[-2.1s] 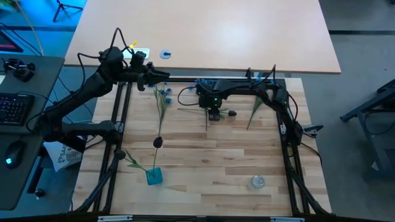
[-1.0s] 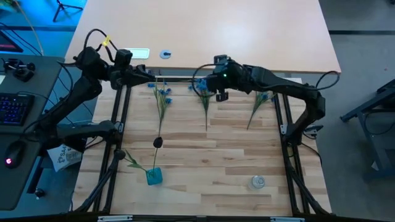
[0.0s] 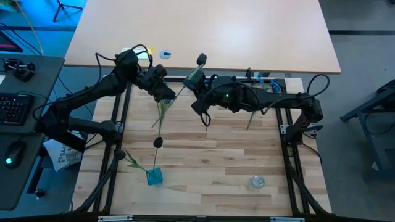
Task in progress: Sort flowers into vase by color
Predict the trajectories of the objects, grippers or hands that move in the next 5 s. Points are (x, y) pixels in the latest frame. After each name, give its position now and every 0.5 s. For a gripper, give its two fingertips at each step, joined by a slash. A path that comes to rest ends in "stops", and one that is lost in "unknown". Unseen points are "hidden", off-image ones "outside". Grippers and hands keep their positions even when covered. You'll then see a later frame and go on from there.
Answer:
black tulip with leaves: (183, 86) (182, 89) (182, 85) (182, 79) (161, 48) (152, 65) (119, 83) (122, 126) (126, 141) (118, 122) (117, 123)
robot's left gripper: (176, 98)/(175, 95) (178, 97)/(177, 95) (180, 99)/(180, 99) (177, 89)/(177, 89) (164, 66)/(164, 66) (159, 83)/(159, 83) (137, 99)/(137, 99) (135, 140)/(135, 140) (143, 152)/(143, 152) (137, 133)/(137, 133) (138, 135)/(138, 135)
robot's right gripper: (183, 83)/(183, 83) (182, 85)/(181, 84) (181, 85)/(180, 85) (180, 83)/(180, 76) (187, 78)/(193, 65) (196, 95)/(196, 83) (189, 113)/(189, 102) (189, 122)/(192, 111) (189, 134)/(192, 123) (189, 132)/(192, 121) (190, 129)/(193, 118)

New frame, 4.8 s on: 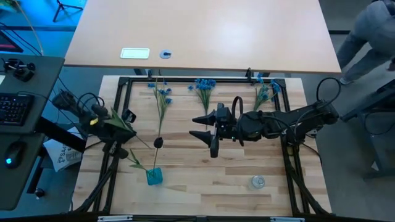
black tulip with leaves: (119, 125) (114, 121) (125, 127) (131, 135) (130, 140) (130, 144) (132, 147) (139, 150) (144, 150) (150, 147) (142, 157)
black tulip with leaves: (135, 162) (134, 163) (133, 163) (131, 169) (131, 171) (131, 172) (130, 171) (133, 170) (136, 168) (136, 168) (134, 174)
robot's left gripper: (136, 134)/(136, 134) (130, 132)/(130, 132) (141, 139)/(141, 139) (143, 146)/(143, 146) (140, 152)/(140, 152) (145, 157)/(145, 157) (145, 160)/(145, 160) (148, 164)/(148, 164) (153, 164)/(153, 164) (157, 158)/(153, 162) (153, 165)/(146, 172)

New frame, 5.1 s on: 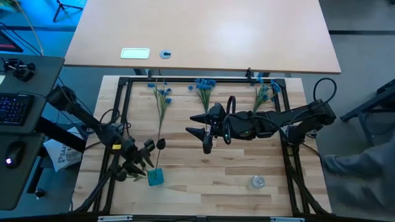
dense blue flower bunch: (204, 96) (204, 96) (204, 96) (204, 96) (204, 96) (204, 96) (204, 96) (202, 99) (222, 110) (241, 120) (259, 137)
robot's left gripper: (153, 169)/(146, 176) (150, 167)/(142, 174) (147, 153)/(139, 161) (166, 118)/(162, 125) (176, 82)/(177, 84) (180, 78)/(182, 77) (183, 81)/(183, 81) (180, 82)/(178, 83) (164, 68)/(162, 70) (167, 63)/(166, 65) (171, 70)/(167, 72)
robot's right gripper: (186, 128)/(190, 118) (186, 128)/(190, 118) (185, 127)/(189, 118) (187, 96)/(193, 91) (207, 89)/(214, 88) (205, 107)/(212, 106) (203, 105)/(210, 104) (209, 108)/(209, 107) (219, 101)/(219, 101) (235, 130)/(235, 130) (254, 154)/(254, 154)

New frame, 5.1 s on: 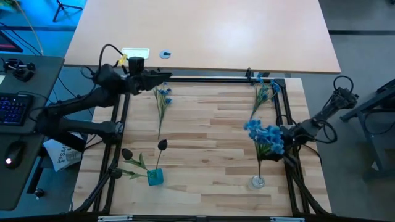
dense blue flower bunch: (264, 142) (272, 155) (283, 174) (280, 177) (277, 179) (268, 184) (262, 184) (259, 180) (255, 177) (253, 174) (256, 170)
robot's left gripper: (172, 73)/(167, 75) (185, 92)/(182, 94) (197, 97)/(196, 99) stops
robot's right gripper: (258, 158)/(258, 158) (264, 169)/(264, 169) (271, 181)/(271, 181) (268, 179)/(268, 179) (265, 183)/(265, 183) (262, 184)/(262, 184) (261, 184)/(260, 183) (256, 178)/(255, 177) (255, 176)/(253, 173) (262, 177)/(255, 166) (280, 178)/(271, 169)

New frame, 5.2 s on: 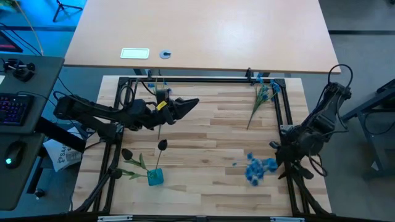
sparse blue flower bunch: (161, 102) (161, 102) (161, 102) (161, 102) (161, 102) (161, 102) (168, 96) (189, 85) (226, 90) (257, 108) (261, 113)
robot's left gripper: (199, 100)/(198, 102) (198, 95)/(197, 97) (192, 87)/(197, 88) (167, 91)/(172, 94) (156, 110)/(162, 112) (157, 116)/(163, 117) (161, 117)/(162, 118) (188, 97)/(188, 97) (233, 121)/(233, 121) (267, 128)/(267, 128) (268, 147)/(268, 147)
robot's right gripper: (279, 179)/(273, 173) (281, 163)/(281, 162) (262, 119)/(262, 119) (235, 96)/(238, 93) (232, 92)/(237, 88) (235, 91)/(240, 86) (237, 92)/(242, 87) (256, 87)/(257, 82) (259, 89)/(260, 84) (264, 109)/(260, 100) (287, 105)/(281, 96)

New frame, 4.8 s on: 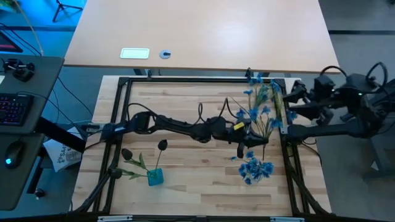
sparse blue flower bunch: (264, 118) (257, 106) (251, 94) (218, 85) (203, 86) (204, 86) (213, 92) (224, 107) (229, 119) (232, 123) (244, 130)
robot's left gripper: (269, 142)/(269, 142) (268, 136)/(268, 136) (251, 110)/(251, 110) (229, 108)/(229, 108) (215, 105)/(215, 105) (214, 102)/(214, 102) (226, 114)/(226, 114) (228, 119)/(228, 119) (232, 139)/(232, 139) (244, 145)/(244, 145) (256, 154)/(256, 154)
robot's right gripper: (284, 109)/(277, 100) (284, 106)/(279, 97) (266, 114)/(266, 107) (239, 139)/(239, 139) (223, 142)/(223, 142) (225, 157)/(225, 157) (234, 161)/(234, 161) (243, 167)/(243, 167) (249, 171)/(249, 171) (254, 165)/(254, 165) (252, 163)/(252, 163)

